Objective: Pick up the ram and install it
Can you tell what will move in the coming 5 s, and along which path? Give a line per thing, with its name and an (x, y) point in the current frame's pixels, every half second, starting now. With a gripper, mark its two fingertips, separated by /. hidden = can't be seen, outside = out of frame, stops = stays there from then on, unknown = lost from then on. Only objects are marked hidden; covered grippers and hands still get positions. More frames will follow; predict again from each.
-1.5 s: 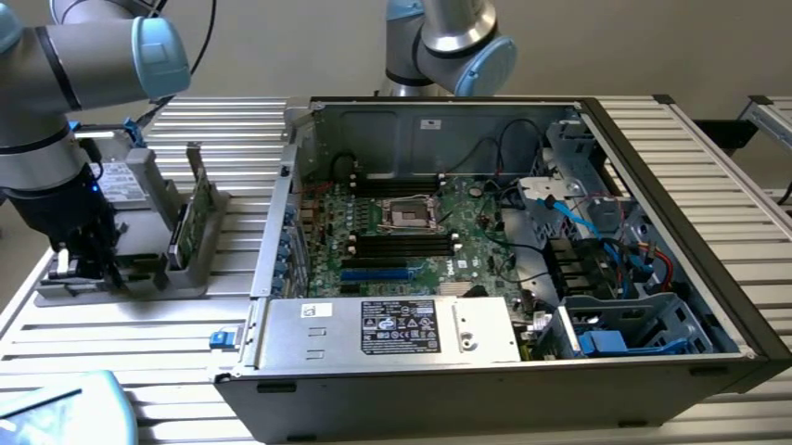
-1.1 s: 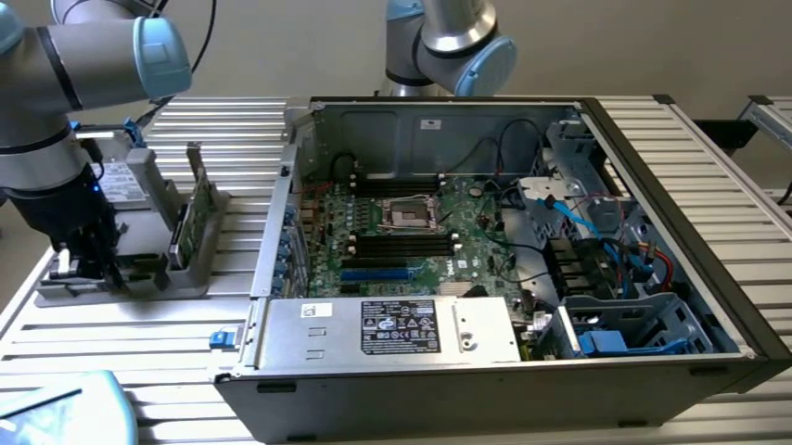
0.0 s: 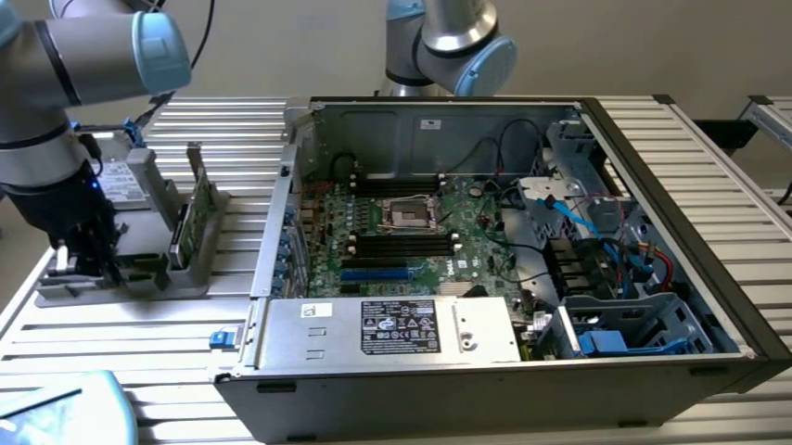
green RAM stick: (98, 281) (96, 279) (95, 277) (94, 276) (92, 274) (90, 271) (87, 268) (84, 265) (80, 262) (75, 254) (68, 244)
gripper: (110, 281)/(109, 284) (109, 280)/(108, 282) (107, 278)/(106, 280) (106, 276)/(105, 278) (105, 275)/(105, 277) (104, 273)/(103, 275) (103, 271)/(102, 273) (101, 268)/(100, 270) (98, 263)/(97, 266) (93, 257)/(92, 259) (84, 246)/(83, 248)

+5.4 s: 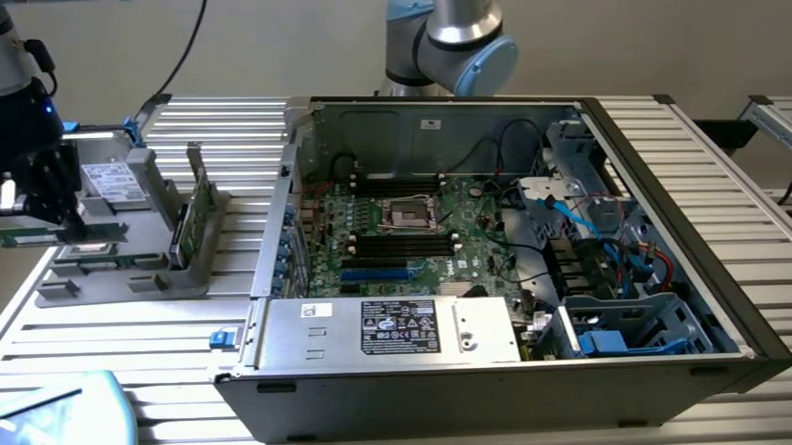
green RAM stick: (62, 235) (53, 222) (50, 209) (53, 198) (63, 189) (77, 182) (95, 176) (116, 172) (138, 168) (158, 164) (180, 160)
gripper: (76, 236)/(75, 238) (66, 223)/(65, 225) (63, 210)/(62, 213) (68, 200)/(66, 203) (78, 190)/(77, 192) (94, 182)/(93, 184) (114, 177)/(114, 179) (136, 172)/(136, 175) (157, 169)/(157, 171) (178, 165)/(178, 167) (200, 161)/(199, 164)

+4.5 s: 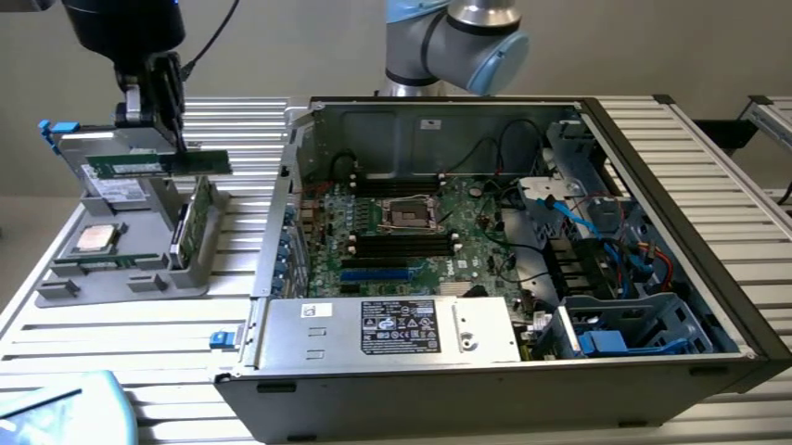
green RAM stick: (158, 164) (180, 160) (202, 156) (224, 154) (247, 151) (268, 149) (290, 147) (309, 147) (326, 147) (337, 146) (345, 145)
gripper: (178, 165)/(178, 167) (200, 161)/(199, 164) (221, 158)/(221, 160) (243, 155)/(243, 157) (265, 153)/(265, 155) (286, 151)/(286, 153) (308, 149)/(308, 151) (328, 148)/(328, 150) (344, 148)/(344, 150) (354, 147)/(355, 149) (362, 146)/(363, 148)

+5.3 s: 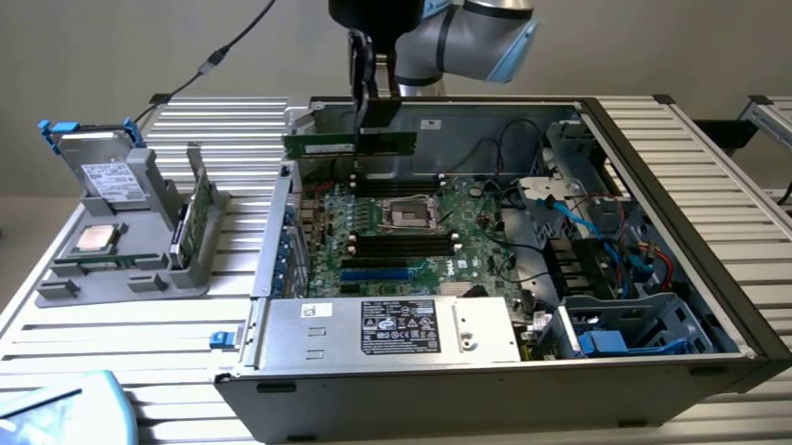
green RAM stick: (349, 145) (357, 147) (365, 150) (375, 153) (383, 158) (392, 162) (399, 166) (405, 172) (408, 177) stops
gripper: (366, 146)/(366, 148) (372, 147)/(373, 149) (380, 150)/(380, 152) (388, 155)/(389, 157) (397, 159)/(398, 161) (406, 163)/(407, 165) (414, 167)/(415, 169) (420, 172)/(421, 174) (421, 177)/(421, 179) stops

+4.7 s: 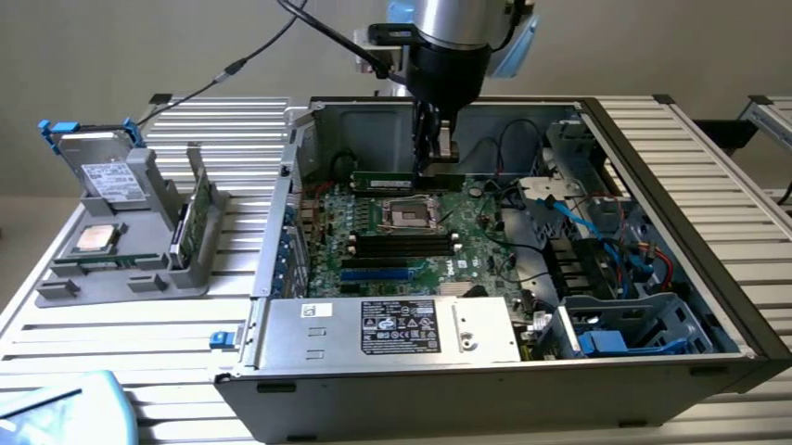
green RAM stick: (408, 182) (408, 183) (408, 185) (407, 186) (408, 189) (408, 192) (408, 197) (408, 201) (407, 205) (407, 209) (406, 215)
gripper: (421, 182)/(421, 185) (420, 184)/(420, 186) (419, 185)/(420, 187) (419, 187)/(420, 189) (419, 190)/(419, 192) (419, 193)/(419, 194) (419, 197)/(419, 199) (419, 201)/(419, 203) (418, 206)/(419, 208) (417, 210)/(418, 212) (416, 215)/(416, 216)

